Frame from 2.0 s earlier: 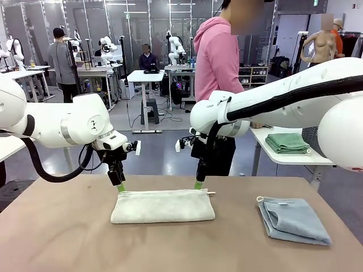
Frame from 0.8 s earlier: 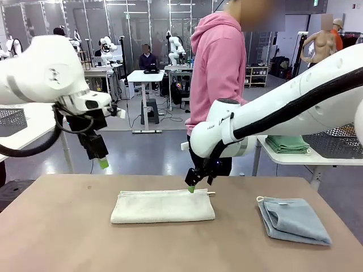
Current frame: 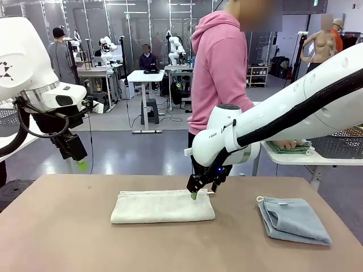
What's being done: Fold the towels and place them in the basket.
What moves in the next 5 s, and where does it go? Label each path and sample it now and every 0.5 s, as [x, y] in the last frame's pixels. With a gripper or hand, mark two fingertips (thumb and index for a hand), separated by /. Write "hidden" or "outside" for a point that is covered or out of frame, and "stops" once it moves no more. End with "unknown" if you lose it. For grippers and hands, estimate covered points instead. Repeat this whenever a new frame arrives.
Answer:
cream towel: [163, 207] [163, 207] [163, 207] [163, 207] [163, 207] [171, 207] [183, 208] [196, 208] [186, 208] [179, 208] [176, 209]
stack of green towels: [288, 143] [288, 143] [288, 143] [288, 143] [288, 143] [287, 143] [287, 142] [286, 142] [280, 138] [281, 133] hidden
dark gray plastic basket: [336, 140] [336, 140] [336, 140] [336, 140] [327, 134] hidden hidden hidden hidden hidden hidden
hand on the left: [293, 141]/[295, 147] outside outside outside [254, 172]/[250, 177] [262, 166]/[259, 171] [277, 155]/[274, 161] [291, 145]/[289, 151] [283, 140]/[280, 146] outside outside
robot's left gripper: [84, 169]/[70, 158] [74, 160]/[60, 150] [34, 122]/[18, 116] [2, 81]/outside stops
robot's right gripper: [213, 192]/[194, 198] [217, 197]/[197, 201] [220, 205]/[197, 207] [216, 207]/[196, 207] [211, 207]/[197, 207] [202, 207]/[199, 207] [204, 207]/[203, 207] [232, 193]/[231, 194] [202, 192]/[201, 192] [176, 199]/[174, 199] [174, 199]/[161, 201]

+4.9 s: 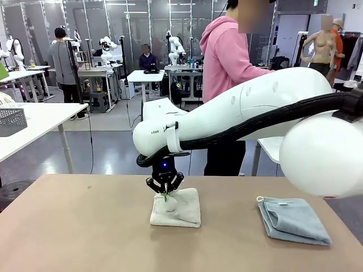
hand on the left: outside outside outside outside [253, 139]/[250, 144] [243, 144]/[240, 149] [233, 150]/[230, 154] outside outside [152, 161]/[150, 166] [145, 162]/[143, 168]
robot's right gripper: [172, 199]/[163, 201] [174, 196]/[154, 198] [178, 193]/[154, 194] [177, 193]/[152, 195] [177, 193]/[153, 194] [177, 193]/[153, 194] [179, 191]/[155, 192] [202, 196]/[179, 188] [207, 212]/[188, 198] [203, 216]/[186, 201] [197, 211]/[184, 198]

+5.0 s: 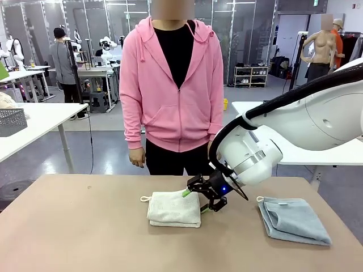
cream towel: [175, 209] [174, 209] [168, 208] [172, 206] [175, 205] [206, 202] [253, 201] [278, 203] [289, 209] [294, 222] [296, 225]
hand on the left: [145, 162]/[143, 168] [156, 163]/[154, 168] [172, 164]/[171, 169] [171, 164]/[169, 169] [169, 163]/[167, 168] [167, 163]/[166, 168] [167, 163]/[166, 169] [168, 163]/[167, 169] [169, 163]/[167, 169] stops
hand on the right: [209, 157]/[212, 162] [216, 162]/[219, 166] outside outside [228, 171]/[230, 176] [227, 169]/[229, 174] [226, 168]/[228, 173] [226, 168]/[228, 173] stops
robot's right gripper: [197, 211]/[184, 198] [191, 208]/[184, 202] [186, 207]/[184, 205] [185, 206]/[184, 205] [185, 201]/[184, 200] [210, 182]/[209, 181] [259, 182]/[258, 182] [282, 183]/[281, 183] [309, 192]/[292, 189] [329, 205]/[304, 204] [332, 204]/[305, 203]

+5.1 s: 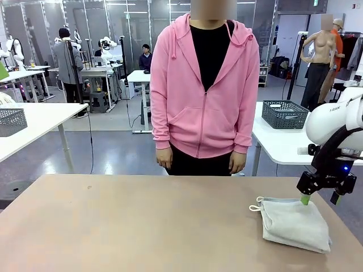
cream towel: [296, 225] [296, 225] [296, 225] [296, 225] [296, 225] [295, 220] [292, 212] [279, 191] [253, 142] [273, 106] [287, 108]
light blue towel: [294, 221] [294, 221] [294, 221] [294, 221] [294, 221] [294, 219] [292, 214] [278, 192] [252, 143] [273, 108] hidden
hand on the left: [172, 164]/[170, 169] [176, 164]/[174, 169] [181, 165]/[179, 170] [185, 166]/[183, 171] [183, 161]/[180, 166] [180, 154]/[178, 159] [177, 154]/[175, 159] [171, 163]/[169, 168] [166, 176]/[163, 182] [212, 174]/[208, 179] [244, 152]/[239, 157]
hand on the right: [230, 169]/[231, 173] [235, 169]/[237, 175] [240, 172]/[242, 176] [247, 171]/[248, 175] [278, 180]/[284, 188] [311, 203]/[327, 214] [302, 200]/[318, 207] [282, 179]/[295, 182] [253, 131]/[258, 130] [254, 100]/[265, 98] [276, 100]/[284, 101]
robot's right gripper: [333, 204]/[306, 203] [333, 204]/[306, 203] [333, 203]/[306, 202] [359, 160]/[334, 159] outside outside stops

